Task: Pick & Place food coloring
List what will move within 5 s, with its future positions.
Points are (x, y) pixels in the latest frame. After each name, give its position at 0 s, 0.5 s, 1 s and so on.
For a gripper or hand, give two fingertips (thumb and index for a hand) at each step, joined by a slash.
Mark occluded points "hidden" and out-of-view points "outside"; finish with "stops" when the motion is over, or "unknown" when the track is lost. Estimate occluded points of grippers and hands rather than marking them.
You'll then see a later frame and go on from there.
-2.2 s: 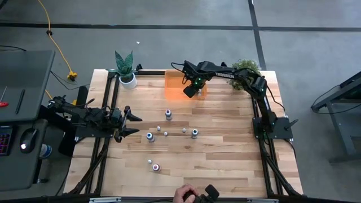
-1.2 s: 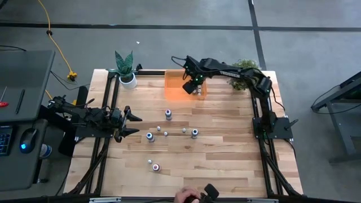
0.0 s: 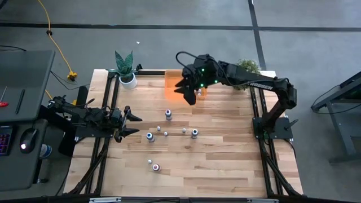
robot's right gripper: (174, 91)/(175, 87) (176, 101)/(177, 96) (189, 114)/(191, 110) (198, 125)/(201, 121) (194, 127)/(199, 123) (194, 131)/(203, 125) (192, 133)/(201, 127) (192, 135)/(200, 129) (192, 133)/(201, 127) (194, 133)/(199, 129) (194, 133)/(198, 130)

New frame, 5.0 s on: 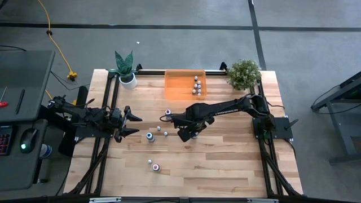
dark food coloring bottle: (195, 134) (193, 133) (191, 128) (184, 103) (177, 79) (177, 70) (175, 70) hidden hidden hidden hidden
human hand: outside outside outside outside outside outside (180, 202)/(186, 199) (174, 202)/(183, 197) (175, 202)/(183, 193) (181, 197)/(186, 186) (184, 194)/(188, 183)
robot's right gripper: (194, 133)/(198, 130) (193, 132)/(196, 130) (191, 121)/(195, 119) (186, 101)/(189, 98) (181, 78)/(183, 75) (179, 71)/(181, 67) (175, 67)/(177, 64) (177, 75)/(180, 73) (186, 78)/(189, 76) (190, 77)/(193, 75) (192, 80)/(195, 78)

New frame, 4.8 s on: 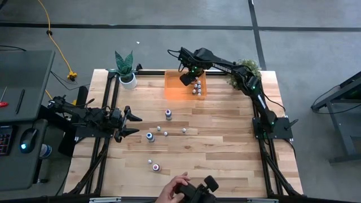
robot's right gripper: (193, 79)/(195, 77) (193, 80)/(196, 78) (191, 80)/(194, 77) (191, 78)/(196, 75) (188, 72)/(193, 67) (187, 64)/(192, 58) (178, 93)/(177, 84) (177, 111)/(176, 102) (168, 130)/(166, 121) (164, 149)/(161, 141) (167, 169)/(164, 160)

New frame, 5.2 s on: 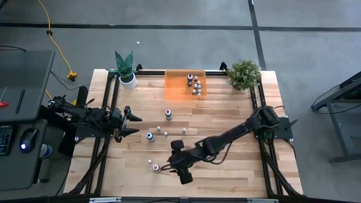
red food coloring bottle: (156, 168) (156, 168) (156, 168) (156, 168) (156, 168) (156, 168) (156, 167) (156, 166) (155, 161) (154, 154) (154, 144)
robot's right gripper: (169, 170)/(167, 161) (167, 169)/(166, 160) (166, 171)/(166, 162) (162, 174)/(162, 164) (157, 173)/(157, 164) (154, 171)/(154, 162) (153, 170)/(154, 162) (153, 170)/(154, 164) (153, 169)/(153, 164) (148, 167)/(149, 162) (150, 144)/(153, 139)

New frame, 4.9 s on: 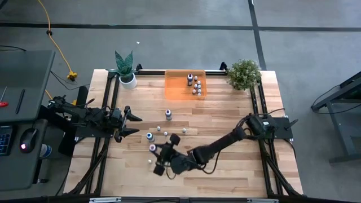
red food coloring bottle: (153, 149) (157, 123) (161, 98) (168, 81) (170, 75) (176, 75) (177, 72) (173, 76) (169, 76) stops
robot's right gripper: (150, 149)/(152, 145) (151, 124)/(154, 120) (158, 96)/(162, 93) (166, 77)/(170, 76) (165, 74)/(169, 72) (174, 71)/(178, 70) (173, 67)/(176, 67) (172, 72)/(176, 72) (168, 73)/(171, 72) stops

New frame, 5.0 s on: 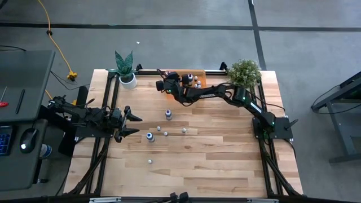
robot's right gripper: (166, 73)/(170, 72) (166, 74)/(170, 73) (164, 75)/(169, 73) (164, 73)/(171, 71) (166, 66)/(173, 62) (170, 70)/(175, 62) (170, 103)/(170, 95) (179, 125)/(181, 117) (182, 131)/(188, 126) stops

